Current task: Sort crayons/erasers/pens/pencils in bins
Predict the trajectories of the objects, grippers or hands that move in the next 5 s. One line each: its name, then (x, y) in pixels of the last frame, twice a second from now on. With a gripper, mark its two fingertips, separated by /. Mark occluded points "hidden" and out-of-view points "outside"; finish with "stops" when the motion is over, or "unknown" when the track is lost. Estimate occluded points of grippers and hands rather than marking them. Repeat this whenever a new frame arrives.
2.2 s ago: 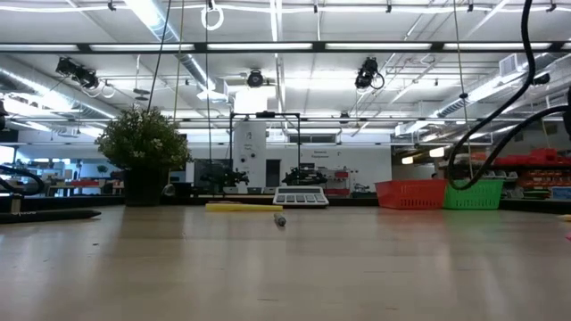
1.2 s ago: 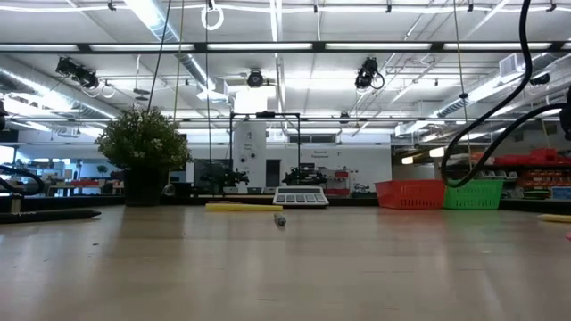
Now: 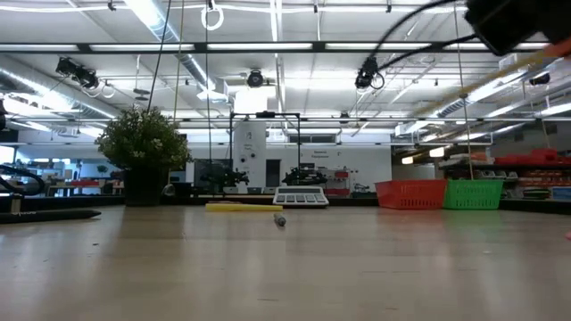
yellow pencil with orange eraser cap: (495, 79) (350, 64) (291, 43) (233, 23) (174, 2) hidden hidden hidden hidden hidden hidden
robot's right gripper: (559, 43)/(569, 53) (398, 54)/(401, 63) (269, 6)/(271, 16) (184, 2)/(186, 14) outside outside outside outside outside outside outside

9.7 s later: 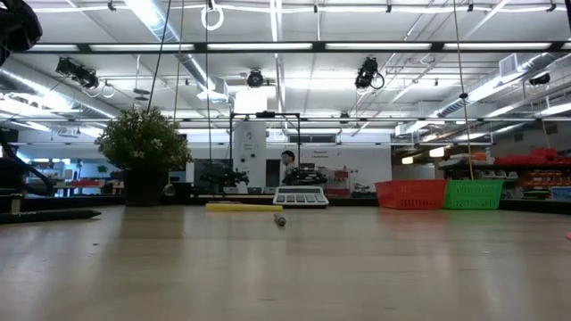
robot's left gripper: outside outside outside outside (59, 78)/(55, 68) (85, 148)/(94, 141) (105, 169)/(116, 165) (104, 193)/(113, 193) (86, 194)/(91, 194) (54, 214)/(58, 215) (64, 216)/(68, 216)

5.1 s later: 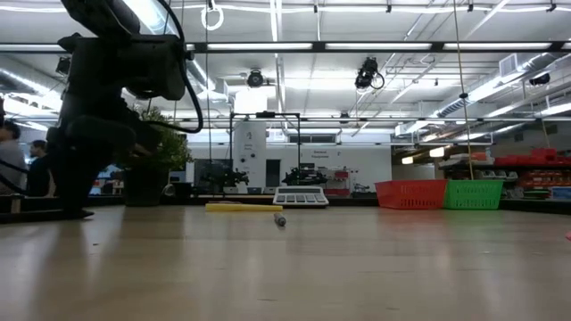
black pen: (44, 216) (46, 216) (47, 216) (48, 216) (59, 208) (155, 141) hidden hidden hidden hidden hidden
robot's left gripper: (68, 216)/(72, 216) (77, 216)/(80, 216) (74, 227)/(80, 228) (80, 225)/(84, 225) (105, 210)/(110, 210) (177, 154)/(181, 150) (243, 54)/(245, 48) (250, 5)/outside outside stops

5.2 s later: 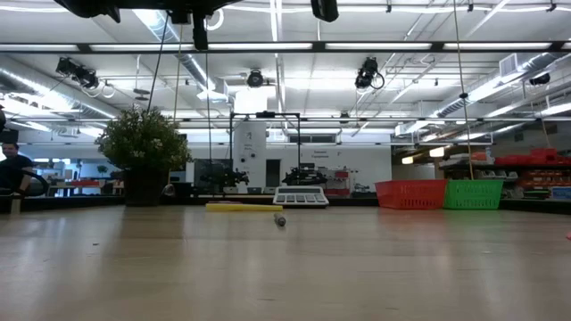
black pen: hidden hidden hidden hidden hidden hidden hidden hidden (265, 4) (303, 33) (369, 86)
robot's left gripper: outside outside outside outside outside outside outside (245, 6)/outside (234, 13)/outside (220, 15)/outside (216, 21)/outside
robot's right gripper: outside outside outside outside outside outside outside outside outside/(271, 6) (305, 29)/(309, 35) (393, 86)/(397, 89)

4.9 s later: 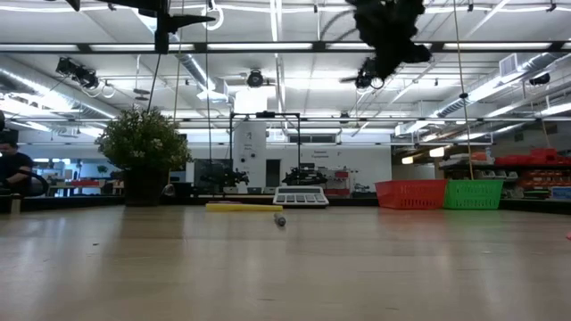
black pen: (362, 78) (395, 121) (424, 151) (421, 158) (418, 166) (415, 174) (413, 176) (410, 178) hidden hidden hidden
robot's left gripper: (216, 19)/outside (216, 21)/outside (217, 17)/outside (217, 18)/outside (216, 20)/outside (216, 20)/outside (216, 20)/outside (216, 21)/outside (216, 21)/outside (214, 32)/(217, 10) (237, 37)/(242, 21)
robot's right gripper: (376, 75)/(380, 78) (410, 114)/(415, 116) (434, 142)/(439, 143) (434, 153)/(439, 154) (417, 162)/(422, 163) (418, 174)/(423, 174) (417, 177)/(422, 178) (412, 178)/(416, 179) (410, 178)/(417, 179) (410, 166)/(417, 168) (403, 100)/(409, 105)

